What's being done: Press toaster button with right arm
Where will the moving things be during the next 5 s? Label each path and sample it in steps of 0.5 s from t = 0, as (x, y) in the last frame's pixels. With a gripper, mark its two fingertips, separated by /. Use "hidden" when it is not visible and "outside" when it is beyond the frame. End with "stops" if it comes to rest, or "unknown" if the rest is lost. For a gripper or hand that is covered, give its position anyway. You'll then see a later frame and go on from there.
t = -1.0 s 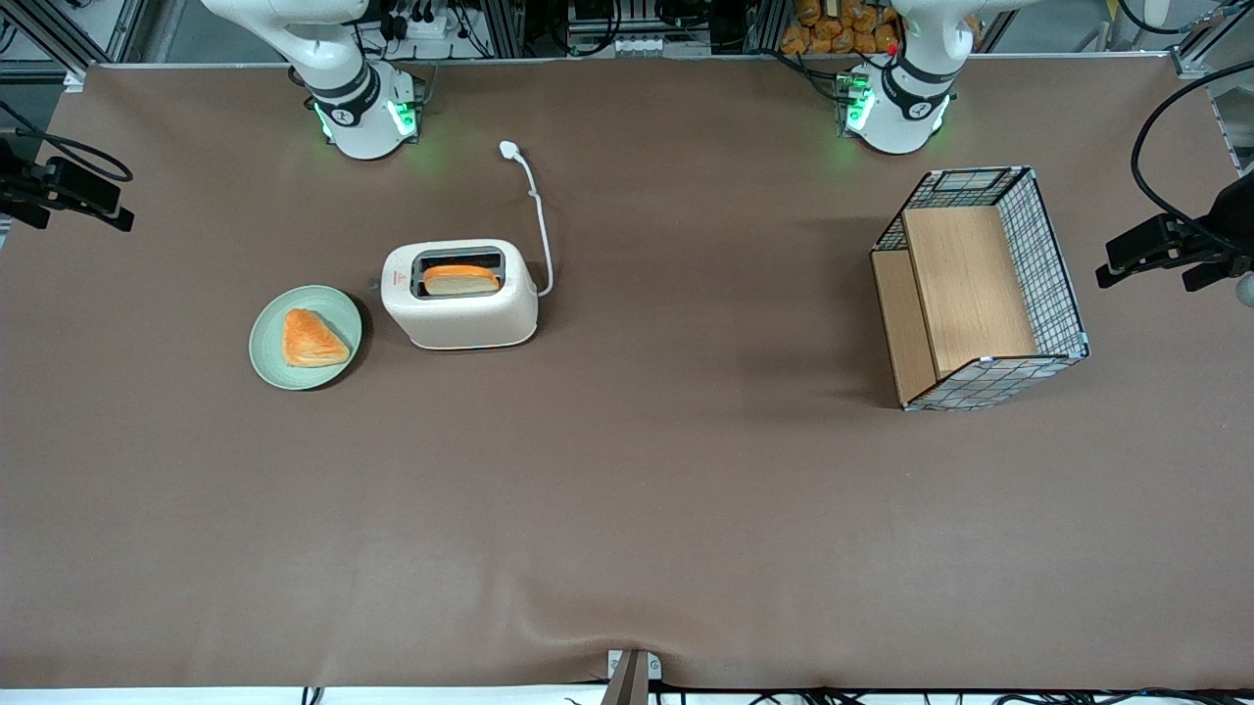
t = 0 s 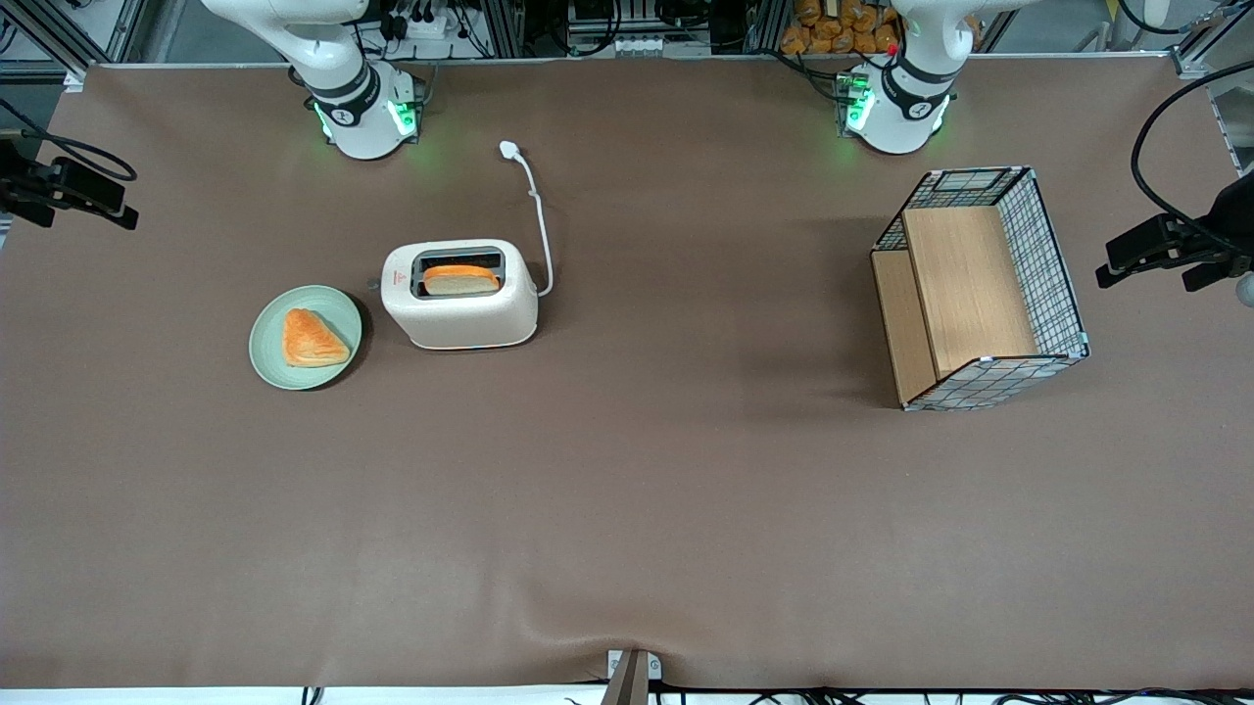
left gripper: (137, 215)/(133, 227) (197, 221)/(196, 232) (252, 233)/(252, 244) (297, 253)/(297, 261) (321, 256)/(321, 264) (345, 264)/(345, 272) (359, 277)/(357, 285) (371, 283)/(369, 291) (376, 290)/(374, 298) (378, 296)/(376, 304) (380, 299)/(378, 307)

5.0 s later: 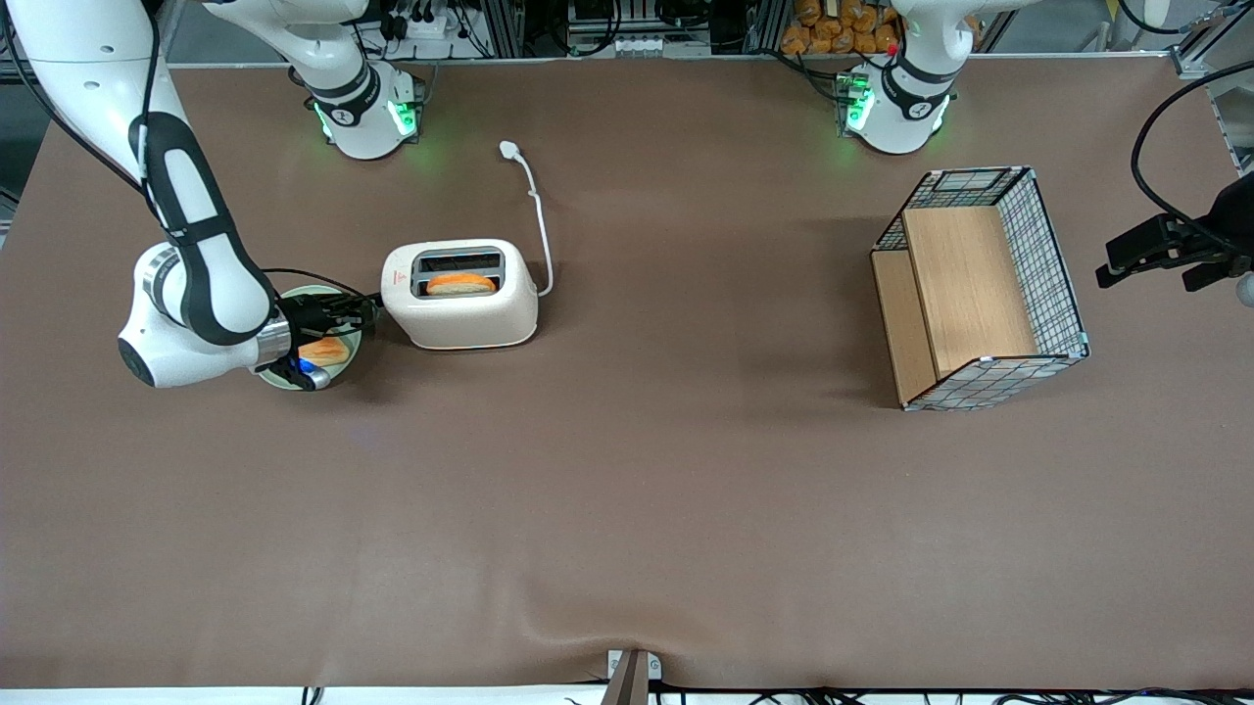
left gripper: (380, 300)/(378, 307) (375, 305)/(373, 313) (337, 314)/(337, 322) (261, 309)/(260, 320) (196, 300)/(194, 312) (182, 268)/(181, 280) (158, 229)/(154, 241) (147, 229)/(143, 242) stops

